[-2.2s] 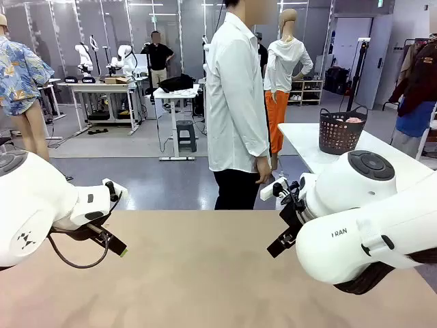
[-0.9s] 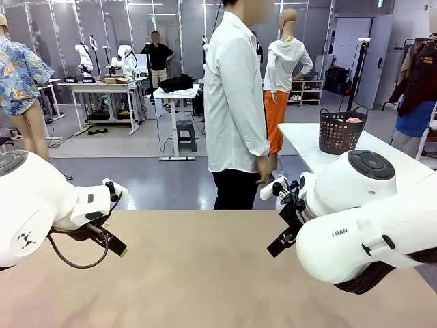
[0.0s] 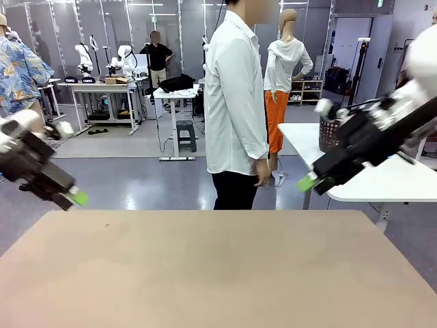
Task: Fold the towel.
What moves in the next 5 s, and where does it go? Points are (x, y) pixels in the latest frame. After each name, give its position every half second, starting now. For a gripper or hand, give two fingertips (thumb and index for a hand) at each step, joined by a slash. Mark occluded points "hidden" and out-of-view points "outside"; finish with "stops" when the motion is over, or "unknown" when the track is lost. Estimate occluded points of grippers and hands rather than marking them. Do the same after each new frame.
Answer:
black perforated basket: (341, 133) (341, 133) (341, 133) (343, 133) (345, 134) (348, 134) (324, 149) (306, 173) (311, 191) (320, 206) (320, 206)
pink towel: (343, 133) (343, 133) (343, 133) (344, 134) (346, 135) (349, 136) (323, 152) (306, 175) (312, 193) (320, 208) (291, 165)
hand on the left: (270, 180)/(262, 185) (273, 182)/(266, 188) (276, 186)/(270, 192) (276, 186)/(270, 192) (272, 183)/(267, 189) (274, 177)/(269, 183) (280, 154)/(279, 173) (275, 143)/(276, 175) (298, 159)/(295, 185) (339, 187)/(330, 198) (277, 137)/(268, 143)
hand on the right: outside outside outside outside outside (335, 114)/(331, 123) (317, 128)/(322, 130) (302, 147)/(313, 146) (313, 162)/(324, 161) (331, 178)/(340, 176) (334, 179)/(341, 176)
robot's left gripper: (82, 203)/(70, 208) outside outside outside stops
robot's right gripper: (319, 194)/(304, 188) (392, 192)/(392, 165) outside outside stops

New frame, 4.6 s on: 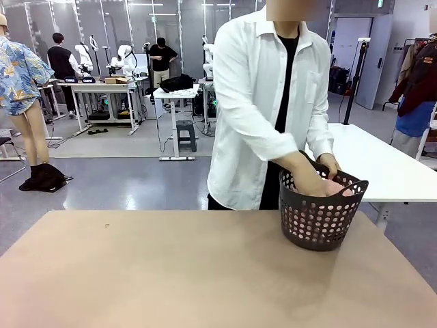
pink towel: (320, 208) (284, 154) (247, 100) (212, 129) (186, 255) (194, 249) (198, 251) (203, 243) (210, 232) (221, 215) (215, 217)
hand on the left: (326, 191)/(320, 202) (265, 124)/(256, 128) (204, 56)/(192, 54) (182, 82)/(170, 85) (215, 217)/(207, 240) (211, 201)/(191, 231) (188, 206)/(187, 218) (210, 197)/(205, 205) (220, 188)/(212, 193) (173, 159)/(174, 166) (198, 166)/(204, 183)
hand on the right: (331, 178)/(340, 176) (335, 179)/(341, 176) (338, 180)/(342, 177) (340, 181)/(343, 178) (341, 182)/(344, 178) (326, 133)/(349, 139) (205, 195)/(212, 207) (221, 164)/(223, 174) (245, 133)/(243, 140) (296, 101)/(290, 107) (254, 89)/(245, 96)

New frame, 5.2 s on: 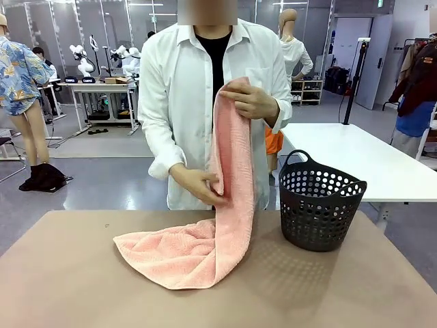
pink towel: (210, 217) (200, 215) (194, 208) (194, 207) (198, 204) (199, 202) (201, 203) (203, 201) (203, 200) (203, 198) (202, 196)
hand on the left: (218, 180)/(226, 202) (136, 157)/(141, 165) (97, 139)/(105, 149) (96, 137)/(103, 147) (99, 135)/(105, 145) (100, 133)/(106, 143) (101, 133)/(107, 143) (102, 132)/(108, 142) (101, 130)/(107, 140) (101, 127)/(107, 137) (99, 124)/(106, 134)
hand on the right: (229, 85)/(221, 93) (280, 148)/(274, 161) (284, 145)/(275, 159) (286, 143)/(277, 157) (290, 139)/(282, 150) (294, 137)/(286, 148) (299, 138)/(292, 150) (303, 135)/(296, 146) (303, 133)/(296, 145) (303, 130)/(296, 142) (303, 127)/(296, 139)
robot's left gripper: outside outside outside outside outside outside outside outside (5, 82)/(17, 53) (65, 91)/(78, 61) (108, 109)/(117, 81)
robot's right gripper: outside outside outside outside outside outside (430, 73)/(431, 89) (428, 69)/(431, 85) (383, 55)/(393, 80) (336, 70)/(349, 98) (305, 80)/(318, 109)

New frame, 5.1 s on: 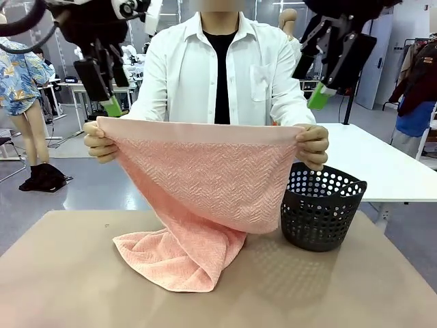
pink towel: (201, 195) (201, 195) (201, 193) (201, 192) (201, 191) (202, 192) (202, 194) (202, 194) (203, 192) (205, 190) (215, 186)
hand on the left: (99, 124)/(105, 134) (98, 122)/(104, 132) (97, 120)/(103, 130) (96, 119)/(103, 128) (96, 118)/(103, 126) (98, 119)/(104, 127) (100, 121)/(105, 130) (105, 132)/(110, 141) (127, 176)/(129, 184) (149, 220)/(148, 228) outside
hand on the right: (303, 126)/(296, 138) (302, 124)/(294, 135) (301, 122)/(294, 132) (300, 121)/(293, 129) (299, 120)/(292, 128) (300, 119)/(293, 127) (300, 122)/(294, 130) (300, 124)/(294, 134) outside outside outside
robot's left gripper: (114, 113)/(124, 85) (126, 122)/(139, 97) (124, 130)/(137, 107) (125, 136)/(138, 115) (133, 140)/(137, 134) (135, 139)/(136, 137) stops
robot's right gripper: (300, 81)/(314, 108) (279, 92)/(292, 117) (269, 107)/(279, 131) (264, 120)/(271, 142) (262, 144)/(264, 152) (265, 150)/(265, 151) stops

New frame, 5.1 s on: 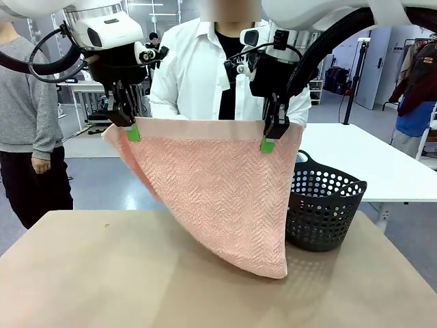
pink towel: (217, 184) (203, 182) (204, 176) (198, 178) (196, 182) (195, 184) (197, 190) (201, 198) (201, 197) (203, 197) (204, 195)
hand on the left: outside (212, 101)/(215, 109) (208, 82)/(205, 90) (186, 68)/(175, 76) (166, 73)/(157, 85) (133, 85)/(128, 95) (110, 102)/(112, 113) (104, 121)/(113, 135) (103, 119)/(115, 131) (105, 119)/(117, 130) (106, 120)/(121, 129)
hand on the right: outside (251, 103)/(244, 107) (244, 110)/(237, 118) outside (255, 119)/(258, 128) outside outside (298, 127)/(286, 140) (297, 124)/(284, 135) (297, 122)/(286, 133) (297, 119)/(289, 129)
robot's left gripper: (137, 139)/(137, 139) (137, 139)/(137, 139) (137, 139)/(137, 139) (137, 139)/(137, 139) (137, 139)/(137, 139) (137, 139)/(137, 139) (137, 139)/(137, 139) (137, 139)/(137, 139) (137, 139)/(137, 139) (130, 143)/(141, 126) (126, 128)/(135, 112)
robot's right gripper: (265, 151)/(265, 152) (265, 151)/(265, 152) (265, 151)/(265, 152) (265, 151)/(265, 152) (265, 151)/(265, 152) (265, 151)/(265, 152) (265, 151)/(265, 152) (265, 151)/(265, 152) (265, 151)/(265, 151) (265, 142)/(267, 156) (268, 126)/(270, 142)

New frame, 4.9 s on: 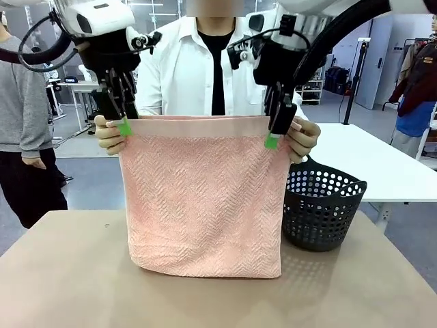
pink towel: (204, 195) (204, 193) (204, 191) (204, 188) (203, 188) (201, 189) (201, 189) (199, 188) (200, 180) (201, 172) (204, 166)
hand on the left: (106, 121)/(121, 130) (106, 117)/(120, 125) (106, 112)/(118, 121) (106, 109)/(117, 118) (101, 109)/(113, 118) (99, 112)/(111, 119) (104, 125)/(116, 133) (123, 167)/(134, 181) (133, 197)/(142, 209) (140, 220)/(149, 232) outside
hand on the right: (297, 120)/(289, 130) (299, 117)/(290, 126) (301, 114)/(291, 123) (302, 111)/(291, 119) (298, 108)/(290, 116) (297, 110)/(288, 118) (289, 131)/(277, 141) (264, 181)/(254, 197) (266, 198)/(258, 212) (267, 212)/(261, 224) outside
robot's left gripper: (125, 134)/(136, 114) (124, 105)/(133, 82) (131, 116)/(140, 95) (142, 128)/(150, 109) (147, 130)/(149, 126) (144, 132)/(145, 130) stops
robot's right gripper: (267, 133)/(269, 147) (273, 103)/(275, 122) (269, 108)/(270, 126) (263, 115)/(265, 130) (263, 130)/(264, 138) (262, 135)/(262, 136) stops

